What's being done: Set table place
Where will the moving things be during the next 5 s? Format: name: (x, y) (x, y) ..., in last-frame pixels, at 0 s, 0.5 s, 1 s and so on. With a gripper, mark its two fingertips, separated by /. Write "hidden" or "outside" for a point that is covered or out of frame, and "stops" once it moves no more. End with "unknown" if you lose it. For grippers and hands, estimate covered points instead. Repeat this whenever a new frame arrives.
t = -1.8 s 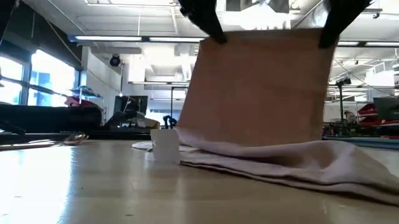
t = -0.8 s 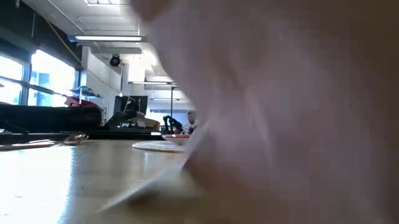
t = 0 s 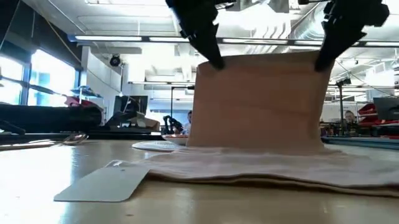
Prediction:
pink cloth napkin: (265, 128) (265, 109) (264, 119) (265, 127) (274, 124) (274, 128) (277, 140) (281, 154) (277, 152) (269, 155) (257, 164)
left gripper: (219, 68)/(223, 66) (198, 60)/(202, 57) (211, 72)/(215, 69) (218, 82)/(222, 79) (203, 85)/(207, 81) (201, 80)/(205, 76) (211, 115)/(216, 111) (186, 156)/(191, 151) (183, 134)/(189, 129) (163, 140)/(169, 135) (134, 143)/(148, 138)
right gripper: (319, 71)/(315, 68) (331, 48)/(327, 44) (319, 52)/(315, 48) (320, 61)/(316, 57) (359, 88)/(354, 83) (361, 105)/(355, 101) (385, 96)/(378, 90) (398, 140)/(398, 136) (398, 134)/(398, 129) (398, 129)/(398, 125) (398, 134)/(398, 129)

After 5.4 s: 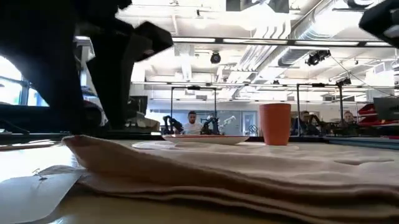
pink cloth napkin: (240, 177) (237, 177) (237, 178) (237, 179) (242, 177) (249, 168) (262, 145) (258, 148) (240, 161) (234, 172) (232, 176)
left gripper: (75, 134)/(117, 129) (181, 100)/(185, 97) (180, 129)/(185, 126) (181, 152)/(186, 150) (184, 150)/(188, 147) (185, 140)/(189, 137) (170, 113)/(174, 109) (128, 122)/(134, 118) (80, 143)/(98, 136) (99, 107)/(113, 101) (146, 132)/(152, 128)
right gripper: outside (345, 116)/(341, 111) (340, 139)/(333, 135) (332, 150)/(325, 147) (338, 151)/(332, 147) (343, 145)/(337, 141) (344, 106)/(339, 101) (392, 138)/(387, 131) outside (357, 85)/(350, 77) (371, 138)/(358, 131)

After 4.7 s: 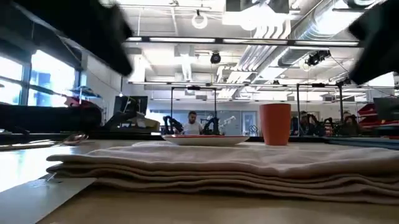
pink cloth napkin: (234, 172) (231, 179) (268, 177) (234, 174) (116, 164) (136, 176) (199, 187) (276, 178) (341, 164) (361, 156) (372, 153)
left gripper: (126, 75)/(131, 71) (159, 170)/(166, 167) (150, 126)/(156, 123) (175, 93)/(180, 88) (110, 110)/(117, 107) (131, 146)/(137, 143) (161, 112)/(166, 109) (110, 92)/(115, 90) (71, 106)/(76, 103) (55, 111)/(60, 109) (47, 111)/(53, 109)
right gripper: (357, 85)/(350, 77) (380, 173)/(364, 167) (365, 72)/(334, 77) (303, 43)/(295, 38) (316, 27)/(310, 21) (324, 20)/(317, 13) (267, 94)/(259, 86) (294, 152)/(286, 144) (365, 158)/(357, 151) outside outside

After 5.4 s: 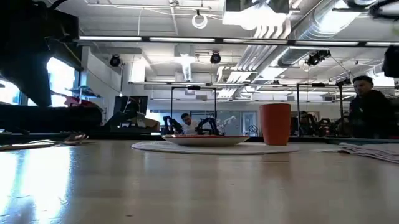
pink cloth napkin: (375, 152) (365, 152) stops
metal fork: (32, 144) (32, 144) (32, 144) (32, 144) (32, 144) (36, 131) (58, 114) (130, 143) (224, 154) (248, 154) (258, 155)
left gripper: (46, 109)/(51, 106) (50, 110)/(56, 107) (20, 112)/(27, 110) (31, 134)/(50, 131) (37, 140)/(46, 139) (39, 132)/(45, 131) (77, 115)/(82, 112) (163, 139)/(171, 136) (238, 151)/(248, 148) (211, 148)/(226, 142) (220, 148)/(235, 144)
right gripper: outside (385, 154)/(380, 151) (355, 60)/(350, 55) (353, 51)/(348, 46) (353, 50)/(348, 45) (353, 49)/(348, 44) (361, 36)/(356, 31) (366, 26)/(361, 21) (365, 27)/(360, 22) (350, 87)/(342, 73) (333, 102)/(327, 82)

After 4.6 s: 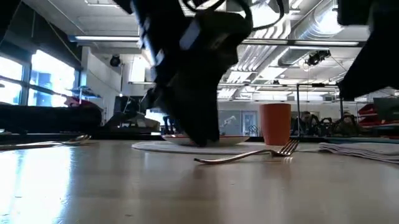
metal fork: (249, 154) (260, 155) (264, 156) (274, 156) (297, 157) (321, 159) (340, 152) (358, 145) (377, 138) (377, 140) (375, 145)
left gripper: (201, 147)/(217, 141) (222, 134)/(236, 129) (208, 95)/(216, 89) (178, 97)/(185, 93) (179, 97)/(187, 92) (180, 98)/(189, 90) (180, 98)/(189, 90) (180, 98)/(189, 90) (180, 98)/(190, 90) (181, 88)/(190, 79) (188, 45)/(193, 34)
right gripper: (347, 101)/(337, 86) (329, 105)/(323, 85) (311, 129)/(298, 111) (301, 150)/(281, 139) (294, 155)/(280, 148) (287, 159)/(280, 157) (323, 154)/(315, 153) (358, 150)/(350, 148) (393, 145)/(385, 143) (394, 140)/(385, 139) (392, 107)/(375, 106)

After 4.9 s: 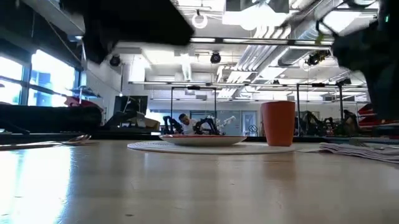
left gripper: (188, 45)/(193, 34) outside outside (105, 30)/(107, 26) (105, 32)/(106, 27) (101, 47)/(103, 41) (100, 56)/(102, 50) stops
right gripper: (398, 119)/(382, 118) (365, 55)/(347, 56) (350, 37)/(337, 36) (335, 18)/(328, 15) (325, 27)/(321, 22) (317, 51)/(314, 45) (310, 63)/(309, 57) stops

